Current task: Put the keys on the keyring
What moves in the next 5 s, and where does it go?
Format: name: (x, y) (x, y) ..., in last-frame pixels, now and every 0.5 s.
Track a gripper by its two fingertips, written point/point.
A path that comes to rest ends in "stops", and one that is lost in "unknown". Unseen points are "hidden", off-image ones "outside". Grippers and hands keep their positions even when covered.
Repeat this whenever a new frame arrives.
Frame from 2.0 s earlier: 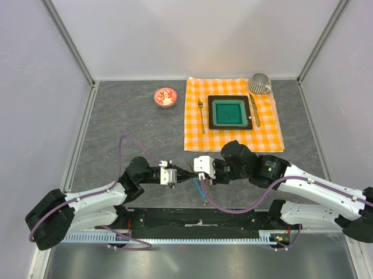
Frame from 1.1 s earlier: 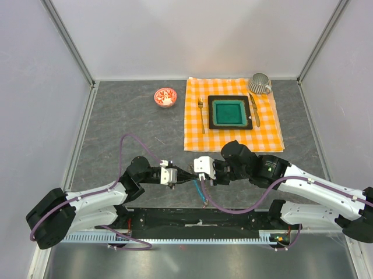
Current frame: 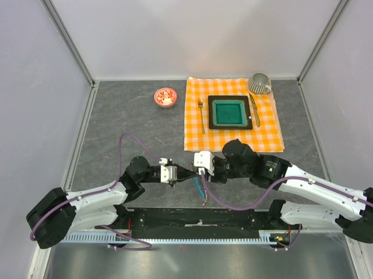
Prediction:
metal keyring holder with blue handle: (200, 183) (199, 180) (199, 180) (199, 180) (199, 179) (198, 178) stops
robot's left gripper: (200, 174)/(200, 174) (199, 172)/(199, 172) (199, 172)/(199, 172) (198, 172)/(198, 172) (199, 171)/(199, 171) (198, 169)/(198, 169) (198, 168)/(198, 168) (198, 168)/(198, 168) (198, 169)/(198, 169) (198, 167)/(198, 167) (197, 166)/(197, 166)

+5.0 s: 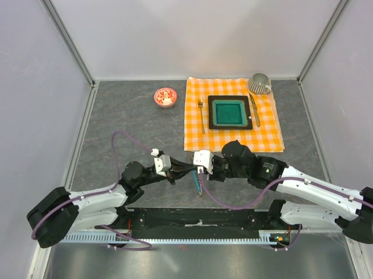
metal keyring holder with blue handle: (197, 176) (198, 174) (199, 167) (199, 164) (200, 162) (200, 163) (197, 159) (192, 159) (196, 168) stops
small silver key: hidden hidden hidden (206, 154) (205, 156) (206, 154) hidden hidden hidden (201, 164) (201, 161)
robot's left gripper: (197, 166)/(197, 166) (199, 171)/(199, 171) (198, 162)/(198, 162) (200, 155)/(200, 155) (201, 152)/(201, 152) (202, 152)/(202, 152) (202, 153)/(202, 153) (203, 159)/(203, 159) (202, 162)/(202, 162) (200, 159)/(200, 159) (199, 158)/(199, 158)
robot's right gripper: (200, 171)/(200, 171) (200, 178)/(201, 176) (205, 159)/(208, 153) (204, 155)/(206, 148) (206, 151)/(208, 144) (204, 153)/(206, 147) (202, 156)/(204, 150) (200, 159)/(200, 159) (201, 163)/(201, 162) (206, 162)/(207, 157) (203, 159)/(203, 154)

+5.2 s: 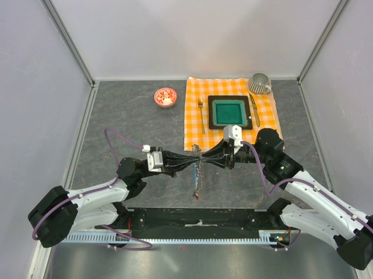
metal keyring holder with blue handle: (198, 170) (199, 170) (200, 170) (203, 169) (203, 171) (205, 173) (205, 176) (202, 176) (200, 175) stops
small silver key: (202, 159) (203, 161) (204, 163) hidden hidden hidden hidden hidden (202, 169) stops
robot's left gripper: (199, 158)/(199, 158) (199, 158)/(199, 158) (197, 154)/(199, 162) (193, 151)/(196, 164) (198, 158)/(200, 166) (202, 158)/(203, 165) (204, 162)/(204, 164) (204, 164)/(204, 164) (200, 165)/(200, 165) stops
robot's right gripper: (202, 159)/(202, 155) (200, 159)/(200, 157) (202, 159)/(202, 159) (207, 157)/(207, 157) (209, 163)/(209, 163) (207, 163)/(207, 163) (205, 162)/(205, 162) (205, 162)/(205, 162) (209, 160)/(210, 157) (205, 163)/(205, 159) (203, 164)/(203, 162)

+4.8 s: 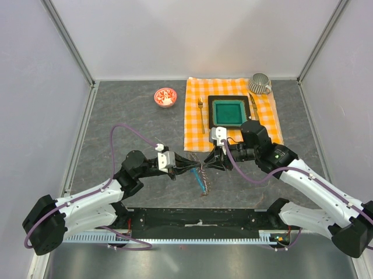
robot's right gripper: (204, 165)/(204, 161) (203, 163)/(203, 163) (202, 164)/(202, 164) (207, 165)/(207, 161) (205, 168)/(205, 163) (204, 166)/(204, 166) (202, 167)/(202, 167) (201, 165)/(201, 165) (209, 158)/(210, 153) (203, 163)/(204, 156) (200, 163)/(200, 159)

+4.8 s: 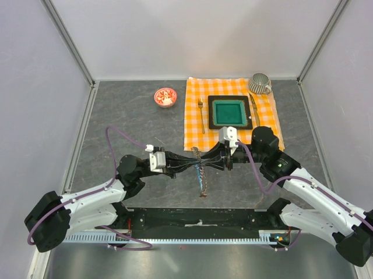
small silver key: (201, 164) (202, 165) (206, 171) (210, 176) (212, 177) (213, 178) (210, 174) (204, 167) (203, 167) (202, 169) (202, 171)
robot's left gripper: (200, 160)/(200, 160) (200, 161)/(200, 161) (196, 154)/(198, 164) (200, 158)/(201, 168) (203, 163)/(203, 171) (204, 167)/(204, 170) (205, 169)/(205, 169) (200, 166)/(200, 166) (201, 164)/(201, 164) (201, 164)/(201, 164) (202, 168)/(202, 168)
robot's right gripper: (201, 163)/(201, 157) (199, 162)/(199, 162) (202, 163)/(202, 163) (205, 166)/(205, 166) (206, 168)/(206, 168) (205, 169)/(205, 169) (206, 169)/(206, 169) (208, 163)/(209, 158) (205, 167)/(205, 161) (204, 165)/(204, 165) (202, 167)/(202, 167)

